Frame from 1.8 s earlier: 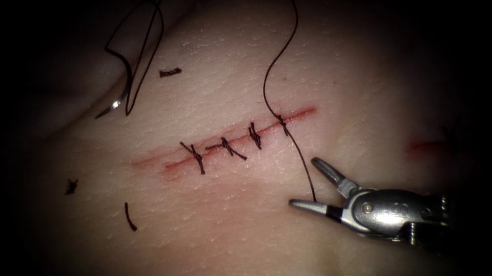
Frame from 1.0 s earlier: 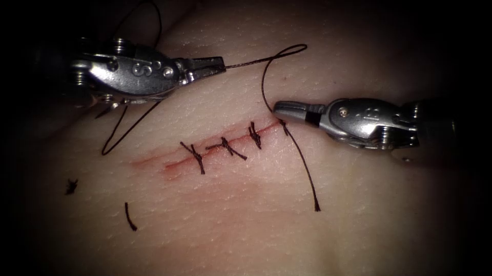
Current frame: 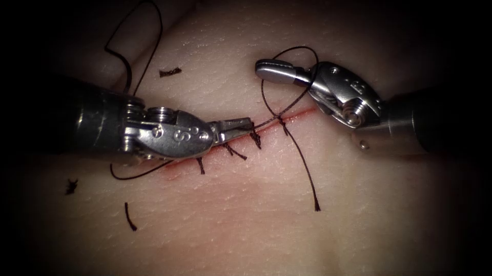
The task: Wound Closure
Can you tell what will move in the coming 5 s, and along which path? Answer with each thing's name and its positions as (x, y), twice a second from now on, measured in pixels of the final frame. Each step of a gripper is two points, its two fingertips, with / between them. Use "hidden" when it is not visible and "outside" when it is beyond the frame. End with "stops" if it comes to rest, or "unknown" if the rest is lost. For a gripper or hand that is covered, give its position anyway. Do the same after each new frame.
black suture thread: (211, 111) (212, 111) (213, 112) (214, 113) (214, 117) (214, 118) (214, 119) (211, 121) (205, 126) (203, 136) (201, 146)
left gripper: (251, 120)/(253, 129) (261, 114)/(263, 122) (271, 107)/(272, 115) (275, 106)/(276, 114) (277, 109)/(278, 118) (279, 112)/(280, 121) (278, 121)/(279, 130) (272, 148)/(273, 157) (265, 181)/(266, 189) outside outside
right gripper: (257, 64)/(256, 71) (261, 90)/(262, 97) (265, 117)/(268, 124) (272, 152)/(282, 161) (279, 184)/(310, 205) (292, 194)/(328, 216) (299, 198)/(323, 213) (298, 196)/(304, 201) (286, 174)/(293, 179) (281, 149)/(288, 154) (275, 125)/(282, 129)

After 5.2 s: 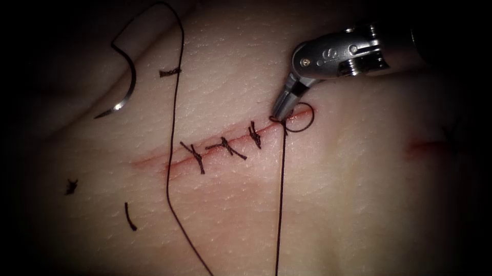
black suture thread: (200, 150) (202, 151) (204, 153) (208, 157) (212, 158) (215, 157) (215, 157) (212, 157) (205, 130) (197, 101) (185, 95)
curved suture needle: (126, 90) (130, 92) (133, 94) (135, 97) (135, 97) (135, 97) (135, 97) (135, 97) hidden hidden (135, 97)
left gripper: outside outside outside outside outside outside outside outside outside (269, 73)/(270, 88) (241, 39)/(242, 51)
right gripper: (273, 116)/(280, 120) (270, 107)/(276, 112) (267, 98)/(273, 103) (265, 87)/(271, 92) (265, 78)/(270, 83) (267, 61)/(272, 66) (268, 64)/(273, 69) (286, 39)/(302, 70) (313, 38)/(319, 57) (290, 53)/(289, 60) (236, 70)/(235, 77)

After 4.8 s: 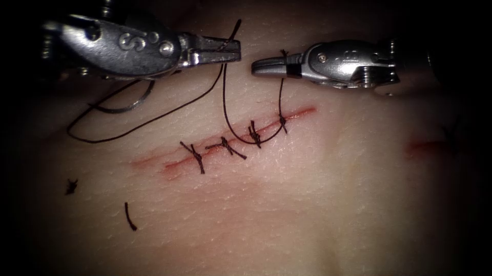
black suture thread: (186, 97) (184, 90) (186, 87) (189, 86) (191, 91) (206, 98) (214, 104) (215, 109) stops
left gripper: (239, 44)/(240, 57) (244, 30)/(244, 42) (242, 16)/(242, 27) (241, 22)/(240, 32) (236, 46)/(236, 54) (257, 88)/(256, 95) (275, 113)/(274, 121) (287, 117)/(286, 125) (288, 112)/(286, 120) (288, 107)/(287, 115) (283, 112)/(283, 120)
right gripper: (253, 64)/(252, 71) (211, 78)/(210, 85) (201, 86)/(201, 93) (197, 92)/(197, 100) (216, 73)/(221, 113) (242, 50)/(244, 83) (257, 43)/(250, 73) (267, 45)/(251, 74) (274, 48)/(257, 71) (281, 51)/(262, 67) (268, 59)/(266, 64)

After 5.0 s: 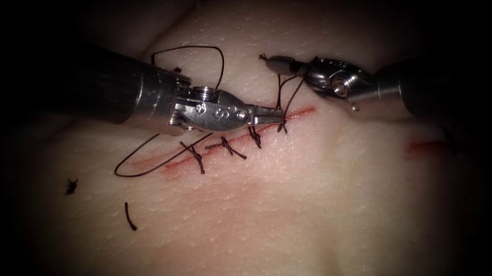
black suture thread: (213, 110) (208, 107) (195, 99) (173, 65) (194, 63) (200, 61) (202, 61) (204, 63) (207, 69) (198, 75) (192, 76)
left gripper: (283, 112)/(283, 120) (251, 102)/(251, 110) (223, 53)/(223, 60) outside outside outside outside outside outside outside outside
right gripper: (268, 59)/(266, 64) (269, 66)/(267, 71) (274, 85)/(272, 91) (274, 123)/(272, 129) (284, 143)/(282, 150) (289, 151)/(287, 157) (292, 159)/(290, 166) (300, 166)/(297, 172) (316, 156)/(302, 192) (314, 124)/(301, 161) (287, 100)/(271, 136)

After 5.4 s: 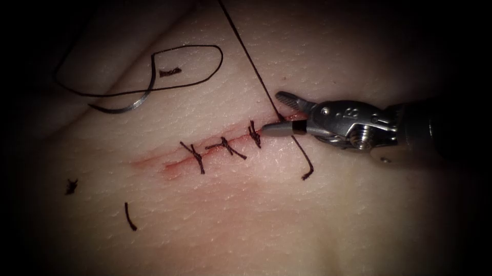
black suture thread: (187, 77) (187, 79) (187, 79) (168, 75) (141, 78) (145, 102) (148, 126) (145, 135) (152, 106) (184, 133) (174, 156)
left gripper: outside outside outside outside outside outside outside (84, 242)/(87, 248) outside (211, 67)/(204, 228) (207, 147)/(193, 266)
right gripper: (277, 94)/(262, 130) (263, 88)/(249, 123) (252, 83)/(237, 118) (241, 87)/(231, 111) (255, 99)/(252, 110) (309, 100)/(303, 121) (363, 101)/(353, 132) (379, 103)/(367, 141) (366, 107)/(354, 146) (367, 113)/(355, 153) (367, 115)/(355, 156)

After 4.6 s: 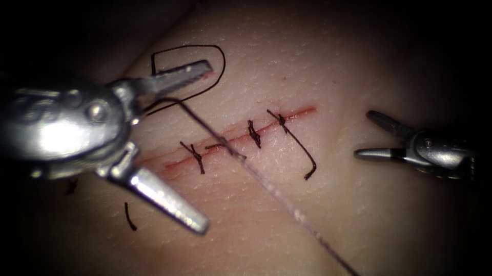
black suture thread: (192, 142) (169, 159) (138, 161) stops
left gripper: (211, 67)/(204, 228) (206, 167)/(191, 275) (197, 208)/(190, 275) (187, 205)/(176, 268) (184, 175)/(162, 249) (243, 124)/(252, 194) (268, 135)/(277, 190) (292, 146)/(302, 187) (307, 155)/(315, 181) (307, 160)/(311, 170) (291, 154)/(293, 161)
right gripper: (367, 114)/(355, 154) (367, 116)/(355, 156) (353, 119)/(340, 161) (342, 122)/(329, 165) (344, 123)/(331, 166) (357, 122)/(345, 166) (356, 122)/(344, 166) (355, 122)/(343, 166) (353, 123)/(342, 166) (350, 123)/(339, 166) (331, 115)/(327, 159)

